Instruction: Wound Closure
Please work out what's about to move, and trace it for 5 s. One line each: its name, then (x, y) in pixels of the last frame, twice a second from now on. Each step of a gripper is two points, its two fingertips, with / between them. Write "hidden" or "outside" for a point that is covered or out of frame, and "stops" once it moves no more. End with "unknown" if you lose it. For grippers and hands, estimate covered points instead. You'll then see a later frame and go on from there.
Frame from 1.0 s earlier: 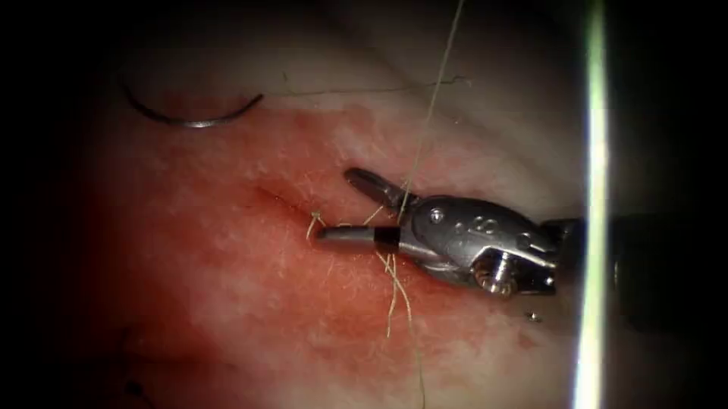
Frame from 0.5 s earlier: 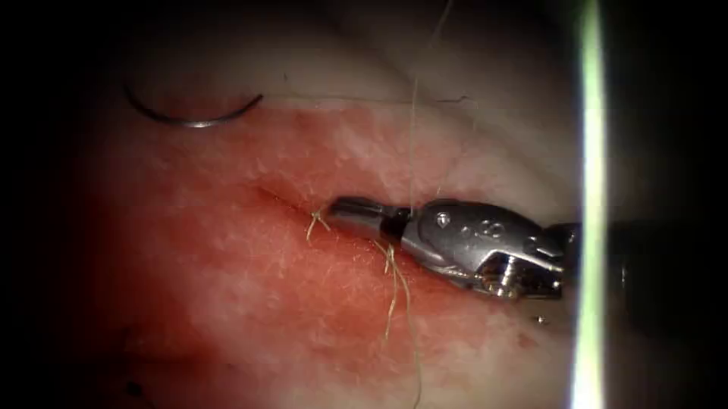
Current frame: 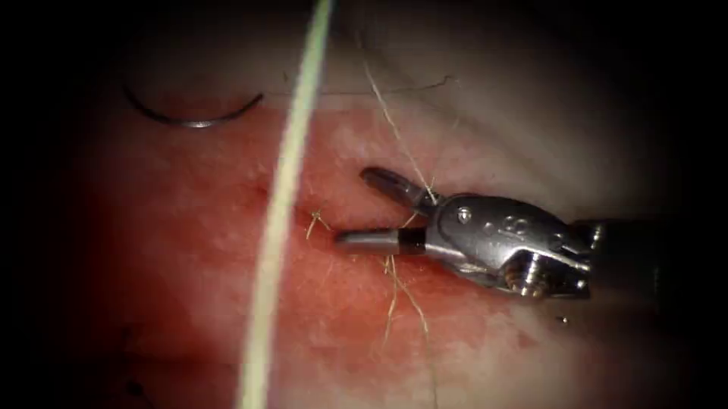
long suture thread: (387, 204) (375, 228) (358, 235) (355, 236) (362, 236) (358, 236) (358, 236) (351, 235) (325, 227) stops
short suture tail: (390, 312) (391, 312) (391, 312) (391, 312) (391, 312) (391, 312) hidden hidden (374, 306) (386, 311) (386, 311)
left gripper: outside outside outside (295, 192)/(292, 287) (291, 212)/(282, 299) (271, 196)/(257, 281) (390, 263)/(385, 336) (462, 318)/(465, 382) (372, 318)/(372, 383) (366, 297)/(372, 360) (370, 297)/(388, 354)
right gripper: (362, 173)/(334, 239) (504, 208)/(480, 281) (534, 221)/(512, 295) (529, 235)/(508, 306) (515, 243)/(493, 314) (521, 246)/(500, 317) (557, 240)/(535, 310) (583, 236)/(560, 305) (569, 241)/(545, 309) (556, 245)/(532, 313) (551, 249)/(528, 318)

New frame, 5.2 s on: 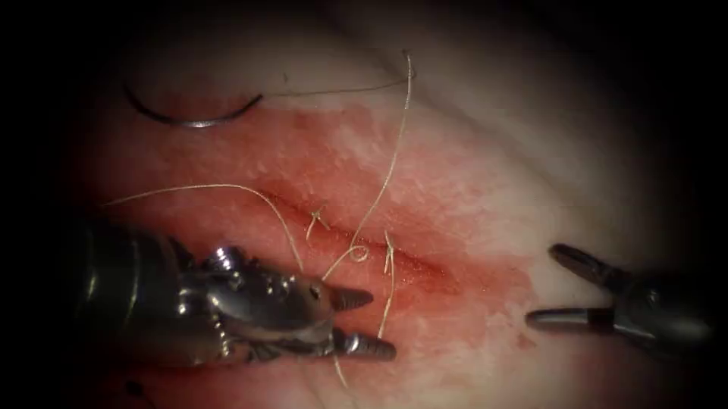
short suture tail: (386, 311) (386, 311) (376, 308) (372, 287) (375, 273) (378, 270) (378, 270) (373, 280) (373, 279) hidden (470, 242)
left gripper: (372, 298)/(395, 352) (376, 311)/(395, 356) (374, 311)/(382, 332) (377, 288)/(378, 297) (384, 273)/(384, 281) (388, 270)/(389, 279) (388, 270)/(389, 279) (384, 279)/(384, 288) (372, 280)/(372, 289) (325, 274)/(324, 283) (248, 227)/(247, 238)
right gripper: (549, 250)/(526, 319) (545, 251)/(522, 321) (534, 254)/(511, 326) (461, 245)/(439, 318) (392, 233)/(371, 307) (350, 226)/(332, 299) (336, 226)/(318, 297) (329, 219)/(316, 272) (333, 227)/(321, 270) (396, 222)/(376, 296) (482, 233)/(461, 309)

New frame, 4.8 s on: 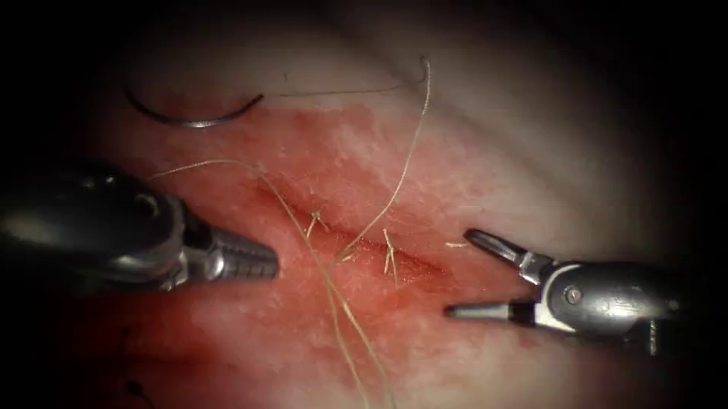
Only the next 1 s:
left gripper: (278, 260)/(276, 270) (205, 177)/(202, 190) (225, 143)/(229, 187)
right gripper: (465, 234)/(445, 311) (506, 232)/(485, 307) (532, 211)/(510, 294)

